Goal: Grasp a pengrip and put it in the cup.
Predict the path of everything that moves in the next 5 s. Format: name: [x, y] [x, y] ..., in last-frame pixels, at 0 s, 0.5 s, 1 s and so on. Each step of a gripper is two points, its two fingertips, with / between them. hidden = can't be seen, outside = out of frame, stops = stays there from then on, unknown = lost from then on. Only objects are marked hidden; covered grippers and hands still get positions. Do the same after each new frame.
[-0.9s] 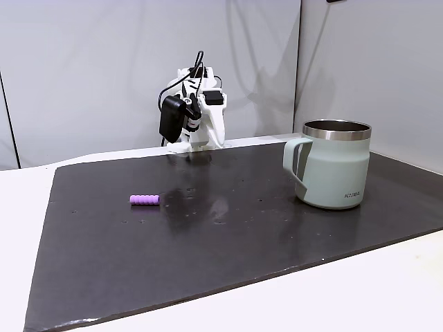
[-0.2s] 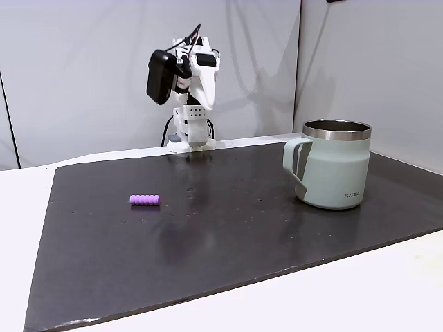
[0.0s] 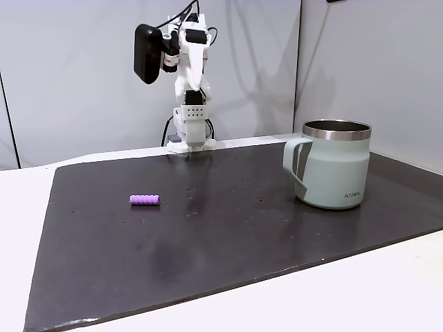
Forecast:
purple pen grip: [145, 200] [145, 200] [145, 200] [145, 200] [146, 192] [149, 172] [152, 153] [209, 98] [289, 91] [340, 97] hidden
white robot gripper: [196, 89]/[195, 90] [179, 82]/[179, 92] [160, 136]/[163, 137] [149, 174]/[152, 173] [144, 189]/[147, 187] [146, 172]/[148, 169] [148, 154]/[150, 152] [205, 99]/[202, 99] [287, 92]/[280, 94] [339, 98]/[332, 100] [353, 96]/[342, 102]

